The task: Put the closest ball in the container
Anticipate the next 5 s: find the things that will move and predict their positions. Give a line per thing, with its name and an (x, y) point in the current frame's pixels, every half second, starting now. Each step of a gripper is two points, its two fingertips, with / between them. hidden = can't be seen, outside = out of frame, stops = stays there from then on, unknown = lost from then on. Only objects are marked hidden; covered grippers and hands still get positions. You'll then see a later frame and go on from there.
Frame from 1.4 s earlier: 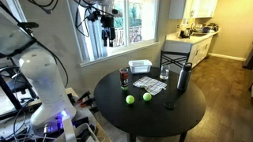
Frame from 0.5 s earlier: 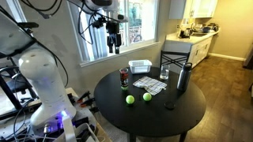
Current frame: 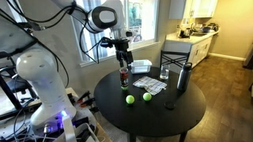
gripper: (129, 70)/(122, 67) (136, 72)/(129, 69) (135, 69)/(128, 68) (134, 69)/(127, 68) (136, 70)/(129, 69) (140, 82)/(133, 79) (139, 89)/(132, 85) (135, 92)/(128, 88) (134, 97)/(128, 93) (133, 101)/(126, 97) (132, 101)/(127, 99)

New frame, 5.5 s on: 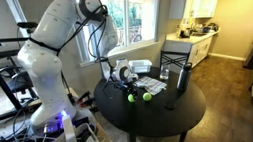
green tennis ball: (132, 98) (136, 93) (138, 89) (138, 85) (138, 79) (135, 73) (133, 69) (128, 67) (125, 67) (122, 67) (122, 67)
gripper: (135, 100)/(129, 98) (140, 95)/(134, 94) (143, 90)/(137, 89) (144, 88)/(139, 87) (141, 81)/(137, 79) (139, 74)/(134, 73) (135, 69)/(131, 68) (130, 67)/(126, 67) (127, 67)/(123, 67) (125, 68)/(120, 67) (125, 68)/(120, 67)

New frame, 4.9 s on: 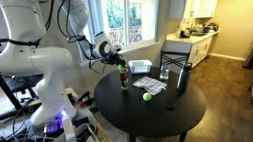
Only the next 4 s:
green tennis ball: (122, 67) (124, 67) (124, 66) (125, 64) (125, 68) (124, 71) (124, 81) stops
gripper: (125, 68)/(120, 67) (127, 67)/(122, 66) (127, 67)/(122, 66) (127, 63)/(122, 63) (128, 68)/(123, 68) (126, 69)/(121, 68) (127, 69)/(120, 68) (128, 69)/(121, 68) (130, 67)/(123, 66)

